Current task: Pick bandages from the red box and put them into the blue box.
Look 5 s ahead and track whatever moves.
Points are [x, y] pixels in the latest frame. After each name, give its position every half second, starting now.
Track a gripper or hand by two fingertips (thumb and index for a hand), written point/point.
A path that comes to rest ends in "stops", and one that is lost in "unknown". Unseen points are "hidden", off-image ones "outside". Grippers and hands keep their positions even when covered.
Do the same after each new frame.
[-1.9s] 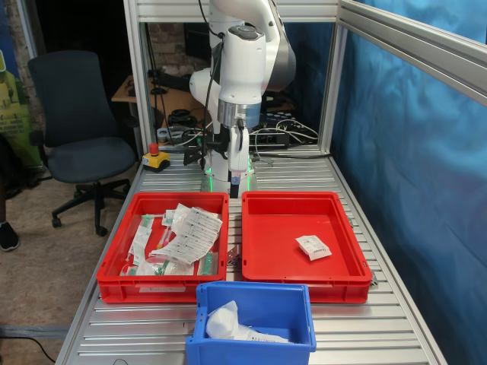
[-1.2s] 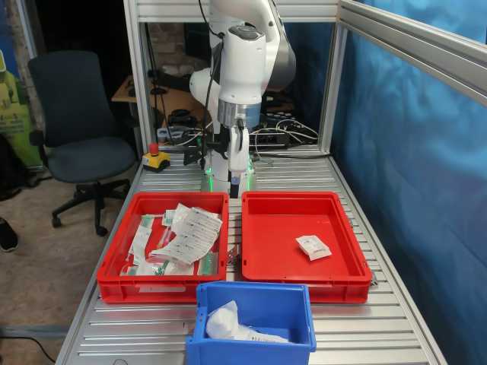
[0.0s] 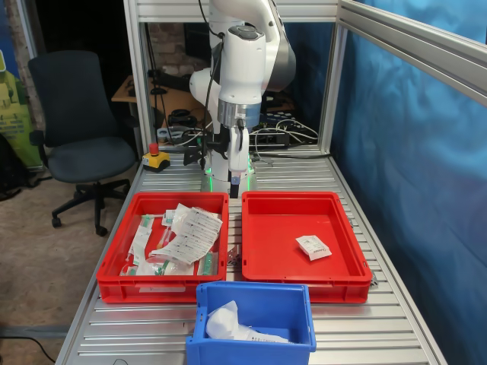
gripper: [231, 176]/[233, 192] [231, 176]/[233, 192] [232, 176]/[233, 192] [241, 178]/[245, 194] [255, 181]/[261, 199] [273, 198]/[279, 214] [281, 220]/[287, 238] [291, 224]/[299, 242] [301, 230]/[311, 248] [306, 233]/[318, 252] [307, 234]/[320, 252]

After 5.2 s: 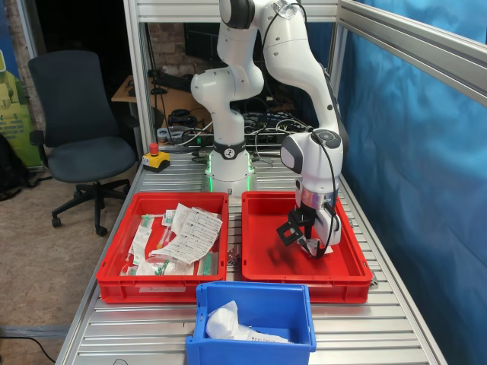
white bandage packet: [314, 247] [312, 245] [311, 243] [310, 241] [313, 238] [311, 233] [290, 225] [254, 218] [234, 228] [233, 236] [234, 237]
gripper: [307, 234]/[320, 252] [310, 236]/[318, 249] [312, 240]/[316, 245] [311, 241]/[313, 244] [318, 239]/[320, 242] [314, 237]/[316, 239] [298, 228]/[299, 230] [258, 223]/[257, 225] [234, 232]/[233, 233] [237, 243]/[235, 244] [237, 242]/[236, 244]

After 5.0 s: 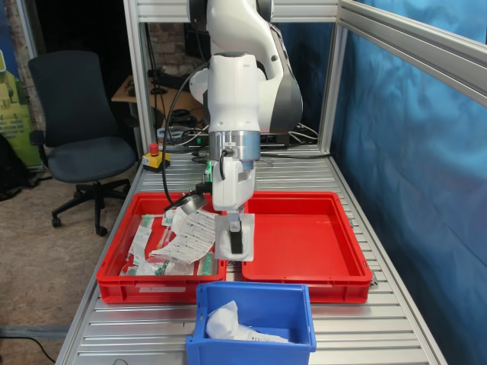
white bandage packet: [234, 237] [234, 270] [236, 304] [240, 335] stops
human hand on the left: outside outside outside [63, 98]/[58, 104] [80, 138]/[76, 146] [96, 136]/[92, 143] [90, 135]/[86, 141] [85, 135]/[80, 140] stops
human hand on the right: outside outside [30, 73]/[40, 81] [96, 84]/[106, 95] [153, 97]/[162, 96] [181, 102]/[190, 101] [187, 104]/[196, 106] [192, 106]/[200, 109] stops
gripper: [237, 242]/[236, 244] [238, 242]/[237, 244] [239, 242]/[236, 245] [240, 240]/[235, 247] [242, 239]/[236, 248] [256, 238]/[252, 247] [261, 236]/[257, 245] [253, 222]/[254, 233] [243, 200]/[244, 216] [235, 174]/[234, 188] unknown

